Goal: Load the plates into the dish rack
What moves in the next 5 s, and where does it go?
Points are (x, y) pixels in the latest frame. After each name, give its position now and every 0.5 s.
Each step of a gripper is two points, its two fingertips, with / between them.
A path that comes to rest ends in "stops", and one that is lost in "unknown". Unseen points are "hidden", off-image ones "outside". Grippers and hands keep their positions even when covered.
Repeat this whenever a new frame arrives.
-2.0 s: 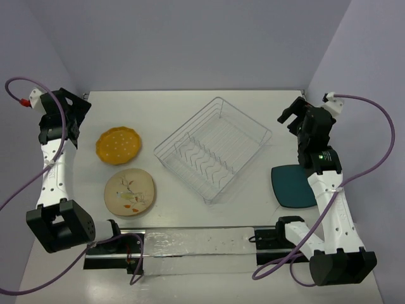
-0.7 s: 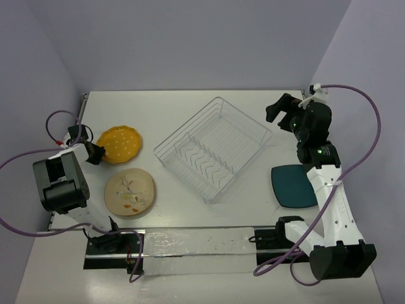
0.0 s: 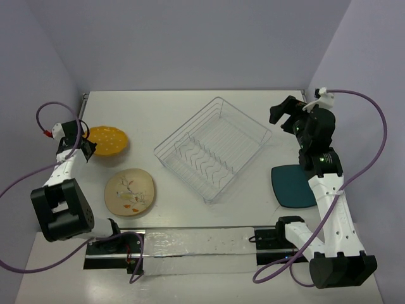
yellow dotted plate: (106, 141) (112, 150) (113, 154) (113, 154) (113, 154) (113, 154) (114, 154) (116, 154) stops
beige floral plate: (129, 192) (130, 196) (134, 205) stops
robot's left gripper: (89, 151)/(89, 151) (90, 123)/(90, 123) (94, 118)/(94, 118) (83, 151)/(95, 133) (99, 187)/(107, 166) (105, 198)/(111, 177) (105, 188)/(109, 172) (106, 169)/(106, 169) (105, 168)/(105, 168) (106, 169)/(106, 169) (106, 166)/(106, 166)
robot's right gripper: (273, 108)/(294, 116) (273, 108)/(295, 116) (267, 111)/(288, 116) (221, 118)/(241, 113) (168, 163)/(183, 148) (147, 184)/(162, 168) (118, 155)/(136, 142) (120, 139)/(138, 132) (129, 132)/(147, 131) (136, 161)/(143, 142) (128, 170)/(126, 148)

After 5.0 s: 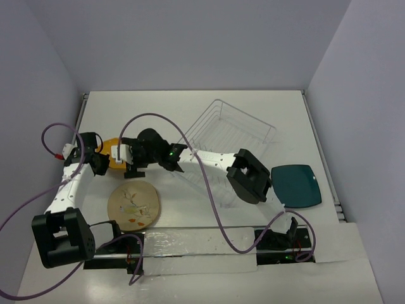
yellow dotted plate: (119, 153) (121, 150) (123, 146) (119, 143) (116, 146) (117, 144) (123, 145) (131, 151) (132, 151) (132, 146) (144, 130)
robot's left gripper: (106, 165)/(106, 165) (107, 159)/(107, 159) (109, 154)/(109, 154) (105, 158)/(108, 148) (109, 167)/(113, 154) (113, 164)/(114, 161) (115, 157)/(115, 157) (117, 163)/(117, 163) (117, 162)/(117, 162) (108, 159)/(116, 143) (80, 132)/(90, 109)
robot's right gripper: (127, 171)/(125, 149) (124, 172)/(124, 151) (122, 159)/(124, 151) (122, 152)/(124, 146) (131, 152)/(139, 135) (133, 147)/(142, 129) (138, 160)/(142, 140) (133, 164)/(133, 144) (135, 168)/(134, 154) (129, 157)/(130, 153) (144, 134)/(147, 129)

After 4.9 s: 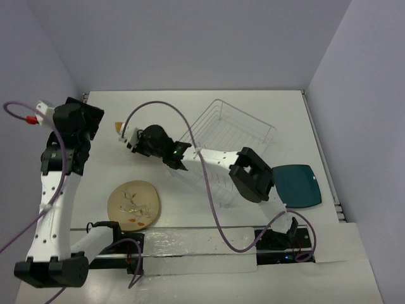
yellow dotted plate: (137, 134) (187, 103) (205, 138) (205, 141) (201, 143) (198, 143) (194, 141) (190, 141) (191, 146) (191, 151) (188, 151)
white wire dish rack: (220, 151) (220, 151) (219, 151) (216, 151) (214, 150) (211, 150) (208, 148) (207, 148) (207, 148) (206, 147) (204, 145)
robot's left gripper: (87, 131)/(97, 109) (86, 141)/(96, 119) (98, 143)/(108, 123) (99, 145)/(109, 125) (99, 146)/(109, 126) (99, 146)/(109, 126) (101, 145)/(112, 125) (133, 147)/(148, 132) (143, 146)/(158, 133) (144, 146)/(160, 133) (146, 146)/(162, 134)
robot's right gripper: (134, 143)/(136, 138) (187, 103)/(192, 102) (208, 131)/(212, 133) (207, 132)/(210, 135) (202, 133)/(206, 136) (199, 135)/(203, 137) (193, 132)/(197, 134) (190, 131)/(195, 134) (193, 134)/(197, 137) (195, 138)/(198, 141) (192, 138)/(196, 142)

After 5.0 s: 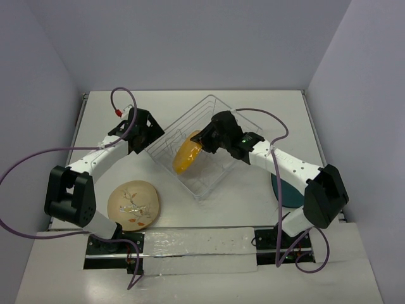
yellow dotted plate: (188, 151) (183, 146) (181, 141) (187, 135) stops
white wire dish rack: (204, 145) (203, 139) (203, 136) stops
robot's left gripper: (146, 146)/(162, 134) (148, 146)/(164, 134) (148, 145)/(164, 134) (149, 143)/(165, 131) (148, 142)/(164, 130) (134, 135)/(151, 121) (113, 175)/(128, 156) (108, 200)/(118, 179) (110, 207)/(119, 186) (114, 206)/(122, 186) (115, 205)/(123, 185)
robot's right gripper: (192, 138)/(195, 142) (184, 128)/(190, 134) (184, 115)/(191, 123) (183, 110)/(195, 122) (178, 114)/(191, 124) (196, 116)/(213, 122) (175, 163)/(190, 150) (152, 202)/(169, 188) (144, 201)/(164, 195) (147, 204)/(160, 200) (149, 201)/(157, 200)

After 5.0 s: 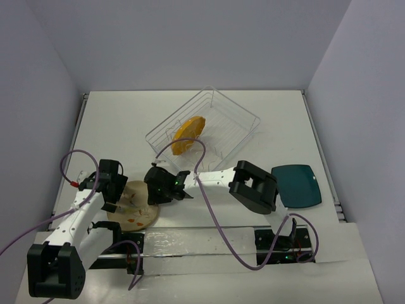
beige floral plate: (133, 205) (130, 205) (146, 191) (168, 166) (197, 137) (198, 136) (196, 138) (195, 139) (193, 136) (199, 137) (199, 143)
robot's left gripper: (115, 205)/(123, 185) (114, 203)/(123, 183) (107, 159)/(118, 139) (109, 141)/(123, 125) (106, 141)/(121, 125) (103, 147)/(118, 129) (104, 150)/(118, 132) (105, 152)/(119, 134) (106, 153)/(120, 135) (107, 153)/(121, 135) (108, 155)/(122, 137)
robot's right gripper: (149, 201)/(157, 200) (151, 199)/(153, 199) (160, 178)/(162, 178) (174, 148)/(175, 147) (208, 124)/(208, 122) (202, 125)/(201, 124) (197, 125)/(197, 125) (197, 130)/(196, 129) (196, 126)/(195, 125) (201, 128)/(200, 127) (199, 131)/(199, 130)

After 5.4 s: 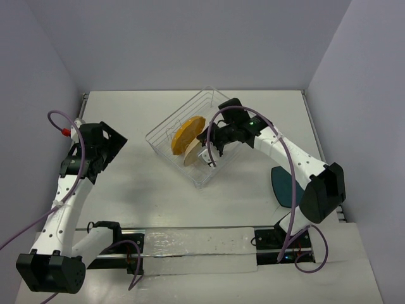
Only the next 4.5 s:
robot's left gripper: (109, 156)/(123, 138) (112, 159)/(126, 142) (110, 154)/(125, 137) (104, 112)/(121, 97) (109, 91)/(128, 81) (115, 92)/(133, 83) (117, 91)/(135, 84) (118, 92)/(136, 85) (118, 91)/(136, 84) (121, 89)/(139, 83)
robot's right gripper: (198, 139)/(198, 138) (198, 144)/(189, 133) (197, 138)/(187, 119) (217, 90)/(239, 71) (268, 141)/(284, 155) (294, 169)/(301, 190) (304, 178)/(307, 199) (314, 189)/(312, 211) (312, 182)/(310, 204) (311, 186)/(311, 197)

